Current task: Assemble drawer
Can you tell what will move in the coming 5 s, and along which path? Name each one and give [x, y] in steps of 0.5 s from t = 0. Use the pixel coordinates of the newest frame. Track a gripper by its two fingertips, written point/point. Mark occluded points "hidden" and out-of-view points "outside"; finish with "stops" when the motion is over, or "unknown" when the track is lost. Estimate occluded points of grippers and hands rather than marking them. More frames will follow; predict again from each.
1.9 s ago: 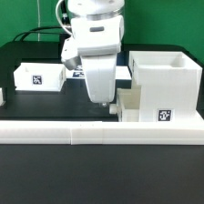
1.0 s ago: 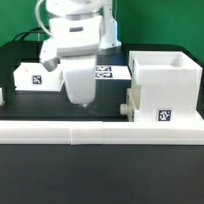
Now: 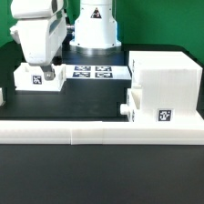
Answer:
white drawer with knob: [40, 77] [40, 77] [40, 77] [40, 77] [40, 77] [40, 77] [40, 77] [42, 77] [42, 77] [47, 79] [52, 82]
gripper: [49, 77]/[55, 65] [32, 77]/[51, 67] [24, 70]/[51, 64] [27, 69]/[57, 67] [43, 72]/[70, 72] [51, 80]/[77, 80] [54, 81]/[71, 80] [62, 81]/[63, 81] [62, 81]/[63, 81] [70, 76]/[72, 76] [73, 78]/[75, 78]

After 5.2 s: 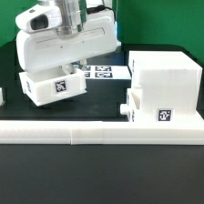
white drawer with knob: [53, 84] [67, 89] [80, 89] [94, 89] [102, 89] [103, 91] [103, 93] [105, 89] [109, 88] [110, 89] [115, 88]
gripper: [73, 81]/[75, 81] [80, 84]/[81, 83] [79, 85]/[80, 84] [80, 85]/[79, 84] [100, 84]/[100, 83] [102, 87]/[102, 87] [101, 88]/[101, 87] [102, 83]/[102, 82] [106, 84]/[106, 83] stops

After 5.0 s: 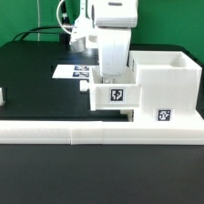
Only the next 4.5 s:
white drawer with knob: [115, 88] [113, 89] [120, 89] [121, 89] [121, 89] [121, 89] [121, 89] [121, 89] [137, 88] [154, 88]
gripper: [106, 84]/[106, 83] [106, 85]/[105, 84] [113, 85]/[113, 84] [114, 85]/[114, 84] [112, 82]/[112, 71] [89, 63]/[88, 51] [80, 63]/[77, 51] [73, 86]/[70, 70] [94, 88]/[92, 71] [116, 91]/[113, 73]

